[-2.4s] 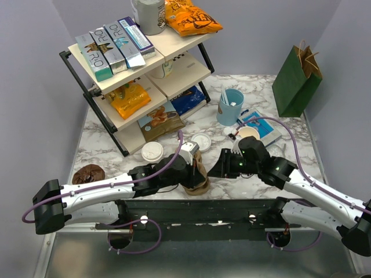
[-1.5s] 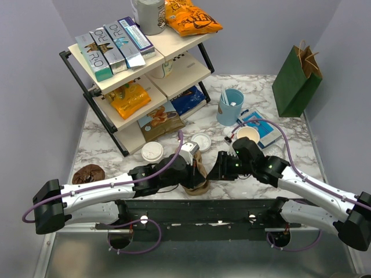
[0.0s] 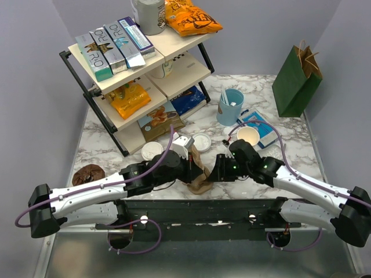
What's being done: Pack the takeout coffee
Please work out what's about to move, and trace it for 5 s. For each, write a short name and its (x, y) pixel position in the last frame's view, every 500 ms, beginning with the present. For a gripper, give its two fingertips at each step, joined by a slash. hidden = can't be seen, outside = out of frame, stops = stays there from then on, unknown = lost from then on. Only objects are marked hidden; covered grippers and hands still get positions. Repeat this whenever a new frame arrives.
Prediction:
brown cardboard cup carrier: (197, 167) (196, 164) (194, 157) (189, 148) (183, 142) (177, 136) (173, 135) (170, 135) (168, 134) (171, 132) (177, 130)
brown cardboard cup carrier: (197, 172) (198, 171) (198, 170) (196, 168) (196, 168) (196, 168) (196, 168) (195, 168) (198, 156) (248, 122) (296, 111)
robot's left gripper: (203, 170)/(203, 170) (201, 169)/(201, 169) (197, 160)/(197, 160) (193, 146)/(193, 146) (189, 146)/(189, 146) (175, 146)/(175, 146) (174, 147)/(174, 147) (170, 146)/(170, 146) (167, 147)/(167, 147) (166, 146)/(166, 146) (176, 145)/(176, 145)
robot's right gripper: (208, 179)/(214, 179) (206, 175)/(216, 174) (208, 178)/(213, 178) (208, 178)/(212, 178) (208, 178)/(216, 177) (201, 166)/(213, 159) (190, 156)/(203, 151) (193, 160)/(199, 158) (197, 149)/(201, 149) (243, 98)/(247, 99) (316, 109)/(319, 113)

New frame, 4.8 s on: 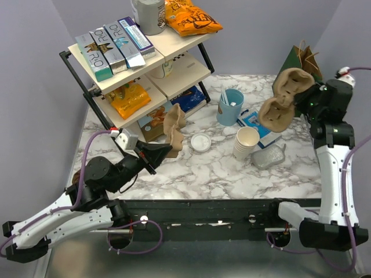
brown cardboard cup carrier: (174, 130) (180, 130) (185, 133) (194, 141) (196, 152) (190, 164) (183, 174) (180, 176) stops
brown cardboard cup carrier: (286, 99) (302, 131) (299, 156) (299, 164) (303, 167) stops
green paper bag: (297, 82) (297, 82) (297, 82) (297, 82) (297, 82) (297, 82) (297, 82) (297, 82) (297, 82) (297, 82) (300, 62)
robot's left gripper: (172, 145)/(172, 145) (179, 145)/(179, 145) (185, 147)/(185, 147) (195, 152)/(195, 152) (202, 168)/(202, 168) (202, 177)/(202, 177) (191, 184)/(191, 184) (189, 184)/(189, 184) (183, 182)/(192, 191) (183, 173)/(199, 188) (179, 167)/(197, 180)
robot's right gripper: (296, 95)/(300, 98) (317, 137)/(321, 141) (313, 158)/(317, 161) (308, 162)/(317, 168) (310, 140)/(327, 153) (285, 97)/(305, 98) (299, 70)/(321, 71) (289, 74)/(309, 71) (293, 77)/(306, 75) (296, 76)/(297, 76) (309, 57)/(309, 57)

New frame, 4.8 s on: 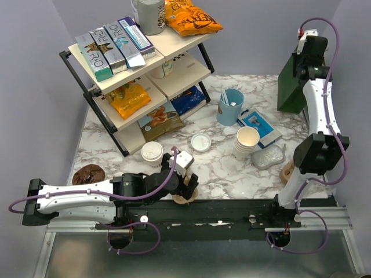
green paper bag: (299, 79) (301, 36) (247, 56) (261, 68) (252, 64) (262, 32) (228, 87) (213, 113) (213, 136) (214, 155) (214, 154)
robot's left gripper: (180, 169)/(197, 182) (177, 165)/(195, 176) (167, 165)/(187, 173) (160, 165)/(180, 171) (161, 164)/(181, 170) (165, 163)/(184, 172) (161, 162)/(181, 169) (156, 160)/(175, 164) (154, 161)/(174, 164) (153, 164)/(173, 166) (152, 165)/(173, 167)
robot's right gripper: (302, 70)/(302, 70) (295, 44)/(295, 44) (241, 68)/(241, 68) (245, 81)/(245, 81) (244, 76)/(244, 76) (269, 45)/(269, 45) (241, 97)/(241, 97) (224, 122)/(224, 122) (222, 143)/(222, 143) (220, 152)/(225, 148) (206, 150)/(224, 135)

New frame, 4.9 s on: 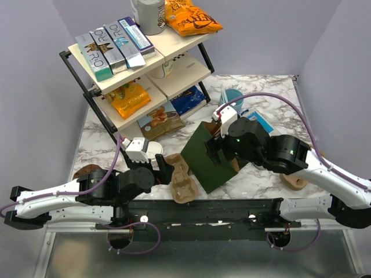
brown cardboard cup carrier: (181, 178) (181, 178) (181, 178) (181, 178) (181, 178) (181, 180) (181, 180) (187, 158) (226, 117) (268, 93) (286, 96)
green paper bag: (214, 156) (212, 147) stops
robot's left gripper: (152, 165)/(173, 167) (149, 166)/(169, 167) (147, 166)/(168, 166) (140, 168)/(160, 166) (136, 168)/(156, 166) (135, 167)/(155, 165) (136, 165)/(156, 163) (139, 158)/(159, 158) (171, 142)/(192, 140) (214, 117)/(236, 120) (235, 109)/(253, 112)
robot's right gripper: (207, 152)/(225, 136) (202, 140)/(219, 121) (200, 158)/(208, 132) (186, 186)/(179, 165) (184, 190)/(176, 173) (181, 187)/(177, 177) (178, 187)/(175, 178) (182, 171)/(183, 161) (219, 109)/(228, 105) (268, 87)/(279, 88) (289, 89)/(301, 93)

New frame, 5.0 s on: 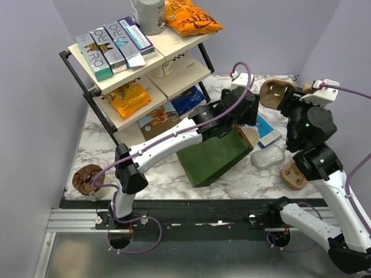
brown cardboard cup carrier: (286, 96) (266, 101) (246, 106) (240, 113) (233, 112) (219, 121) (218, 138) (221, 155) (221, 162) (222, 144) (217, 133)
green paper bag: (212, 146) (207, 151) (202, 155) (197, 162) (196, 166) (197, 170) (198, 169) (200, 169) (200, 172) (197, 173) (194, 172)
robot's left gripper: (235, 109)/(253, 112) (238, 113)/(238, 113) (204, 135)/(204, 135) (202, 134)/(202, 134) (205, 131)/(205, 131) (200, 133)/(200, 133) (194, 134)/(194, 134) (184, 128)/(184, 128) (174, 129)/(174, 129) (196, 138)/(196, 138) (195, 136)/(195, 136)
robot's right gripper: (289, 89)/(301, 93) (284, 90)/(296, 93) (245, 101)/(254, 95) (233, 118)/(238, 109) (228, 107)/(233, 103) (214, 118)/(220, 113) (222, 134)/(226, 127) (221, 165)/(222, 157) (224, 173)/(224, 165) (220, 144)/(223, 137) (220, 128)/(224, 121)

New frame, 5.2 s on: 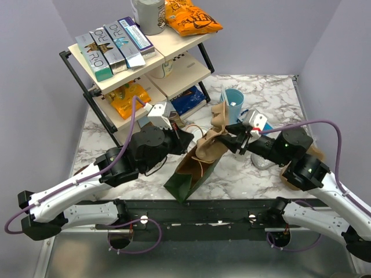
brown cardboard cup carrier: (213, 133) (211, 133) (243, 100) (268, 100) (263, 114) (262, 121) stops
green paper bag: (192, 171) (190, 171) (185, 170) (184, 171) (184, 171) (184, 171) (183, 170) (183, 170) (183, 169) (185, 166) (185, 166)
robot's left gripper: (192, 134)/(192, 134) (193, 134)/(193, 134) (189, 137)/(189, 137) (189, 140)/(189, 140) (189, 140)/(189, 140) (189, 140)/(189, 140) (184, 139)/(184, 139) (182, 139)/(182, 139) (173, 136)/(173, 136) (151, 129)/(151, 129) (150, 135)/(150, 135)
robot's right gripper: (215, 134)/(218, 127) (208, 141)/(212, 135) (244, 100)/(251, 98) (268, 99)/(275, 100) (261, 117)/(268, 118) (257, 110)/(274, 113) (213, 132)/(228, 123) (191, 168)/(195, 143) (188, 168)/(188, 168) (210, 180)/(210, 180) (213, 181)/(213, 181)

